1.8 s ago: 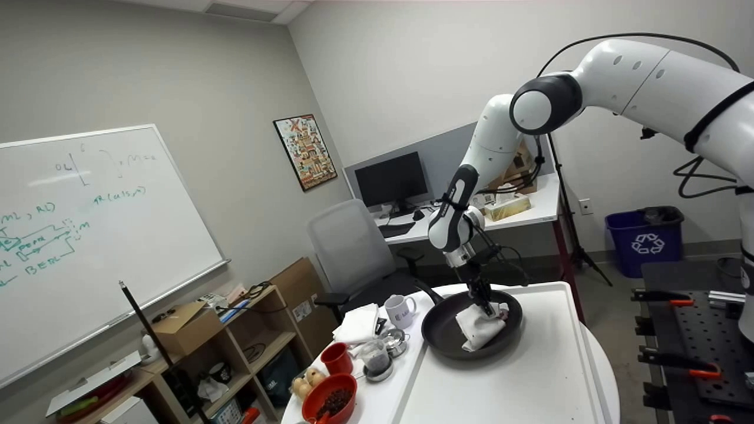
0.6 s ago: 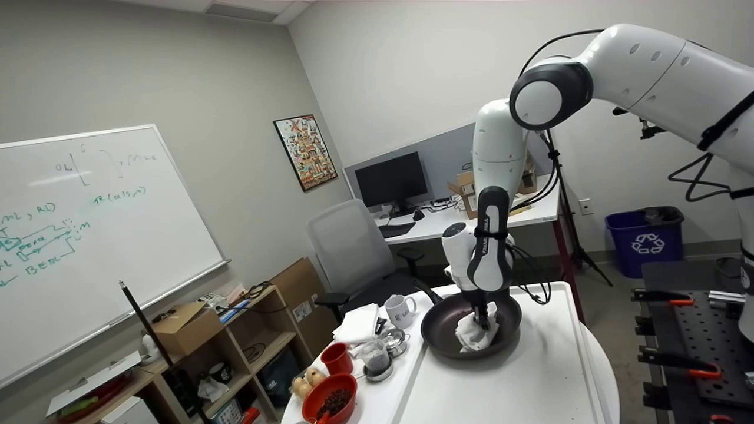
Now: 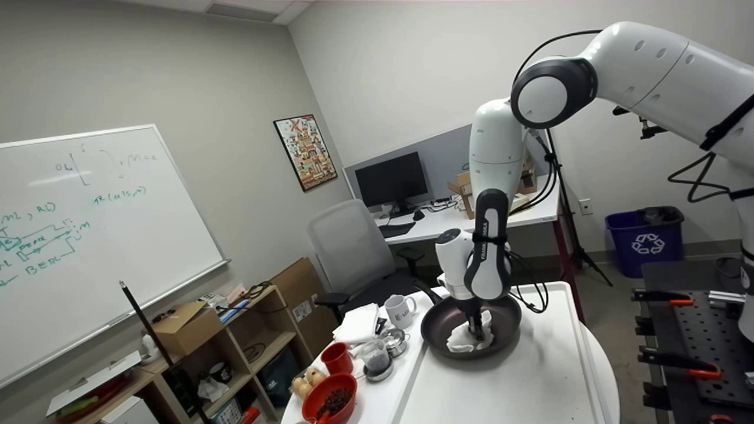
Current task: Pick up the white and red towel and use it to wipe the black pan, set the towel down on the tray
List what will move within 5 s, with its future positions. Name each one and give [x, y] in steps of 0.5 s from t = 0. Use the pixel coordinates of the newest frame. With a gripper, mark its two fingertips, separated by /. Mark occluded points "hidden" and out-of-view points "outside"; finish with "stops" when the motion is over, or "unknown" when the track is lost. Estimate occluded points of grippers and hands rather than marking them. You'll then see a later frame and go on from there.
white and red towel: [470, 334] [458, 334] [449, 329] [452, 318] [464, 313] [484, 311] [492, 312] [484, 311] [471, 311] [459, 314] [451, 320]
gripper: [480, 335]/[480, 339] [465, 331]/[464, 335] [455, 325]/[454, 328] [463, 307]/[461, 309] [479, 304]/[477, 307] [509, 314]/[509, 317] [518, 317]/[518, 320] [504, 305]/[504, 308] [493, 308]/[493, 311] [480, 314]/[479, 317] [470, 323]/[469, 326]

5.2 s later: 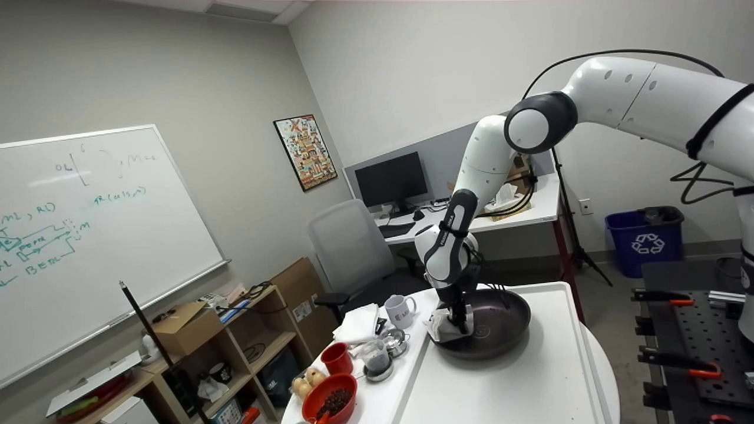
white and red towel: [449, 324] [448, 335] [457, 342] [471, 365] [485, 388] [508, 406] [516, 390] [489, 356] [494, 361] [502, 369] [496, 375]
gripper: [467, 330]/[466, 333] [468, 343]/[467, 346] [477, 350]/[478, 353] [477, 345]/[478, 349] [480, 350]/[482, 354] [524, 392]/[528, 396] [529, 370]/[532, 373] [495, 319]/[496, 320] [509, 330]/[510, 332] [515, 333]/[516, 333] [510, 342]/[510, 343]

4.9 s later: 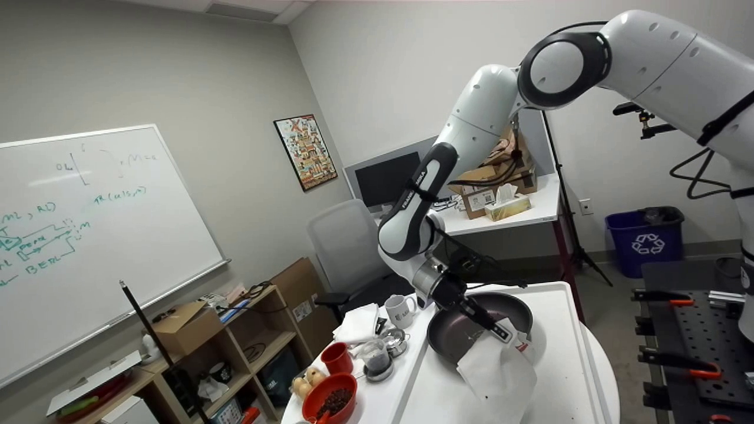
white and red towel: [498, 372] [491, 381] [484, 390] [477, 398] [468, 400] stops
gripper: [511, 338]/[510, 338] [507, 352]/[507, 354] [485, 363]/[486, 366] [469, 373]/[471, 376] [462, 377]/[464, 381] [455, 382]/[458, 386] [454, 387]/[457, 391] [451, 380]/[460, 396] [445, 368]/[461, 395] [449, 342]/[459, 371] [466, 300]/[465, 324]

